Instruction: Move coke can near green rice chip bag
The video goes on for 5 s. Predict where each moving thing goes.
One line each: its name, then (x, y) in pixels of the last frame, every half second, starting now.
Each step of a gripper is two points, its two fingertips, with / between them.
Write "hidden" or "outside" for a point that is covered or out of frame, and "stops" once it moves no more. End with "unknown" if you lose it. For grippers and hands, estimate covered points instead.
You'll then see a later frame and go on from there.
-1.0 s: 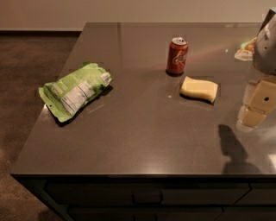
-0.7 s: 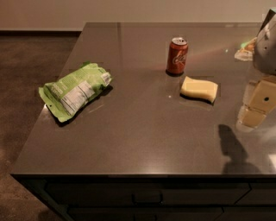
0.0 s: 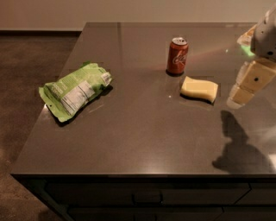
red coke can: (177, 57) (177, 57) (177, 57) (177, 57) (177, 57) (177, 57) (177, 57) (177, 56) (176, 56) (164, 54) (144, 60)
robot gripper: (232, 106)/(240, 42) (219, 91)/(237, 34) (201, 78)/(228, 31) (185, 72)/(213, 32) (176, 68)/(203, 32) (170, 65)/(196, 34) (164, 62)/(189, 35) (162, 58)/(182, 38) (166, 52)/(177, 44) (154, 51)/(166, 43) (135, 58)/(146, 49)

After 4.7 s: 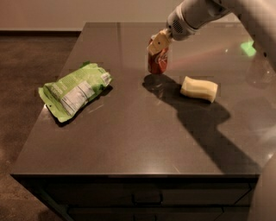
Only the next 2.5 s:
red coke can: (158, 55) (136, 63) (125, 71) (120, 77) (122, 81) (122, 81)
robot gripper: (149, 52)/(160, 44) (128, 62)/(139, 52) (116, 70)/(127, 60) (111, 77)/(123, 66) (114, 82)/(125, 70) (111, 86)/(126, 62)

